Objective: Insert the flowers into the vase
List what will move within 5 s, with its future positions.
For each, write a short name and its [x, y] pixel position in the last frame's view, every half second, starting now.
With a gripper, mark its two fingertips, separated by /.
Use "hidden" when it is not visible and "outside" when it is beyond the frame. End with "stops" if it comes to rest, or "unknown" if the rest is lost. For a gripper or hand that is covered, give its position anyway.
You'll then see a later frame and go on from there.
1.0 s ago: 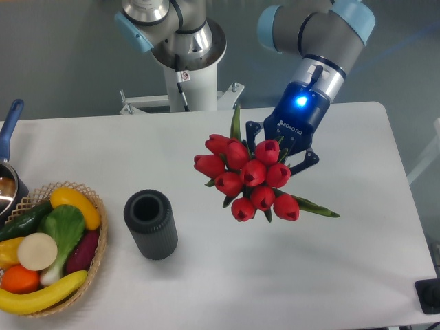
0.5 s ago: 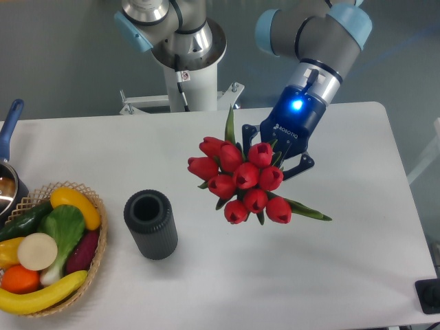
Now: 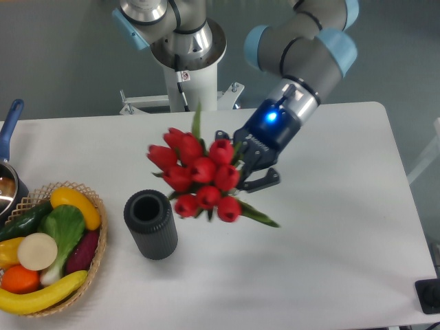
red tulip bouquet: [200, 176] [155, 145] [132, 130] [126, 130] [121, 129] [131, 158] [140, 181] [142, 187] [140, 186] [137, 185] [134, 185]
gripper: [218, 203]/[212, 199] [163, 186]/[159, 180] [122, 164]/[118, 158] [113, 161]/[109, 155] [123, 169]/[120, 163] [130, 185]/[126, 179] [140, 205]/[136, 199] [142, 209]/[138, 203] [147, 214]/[136, 197] [159, 219]/[138, 186] [178, 215]/[154, 183]

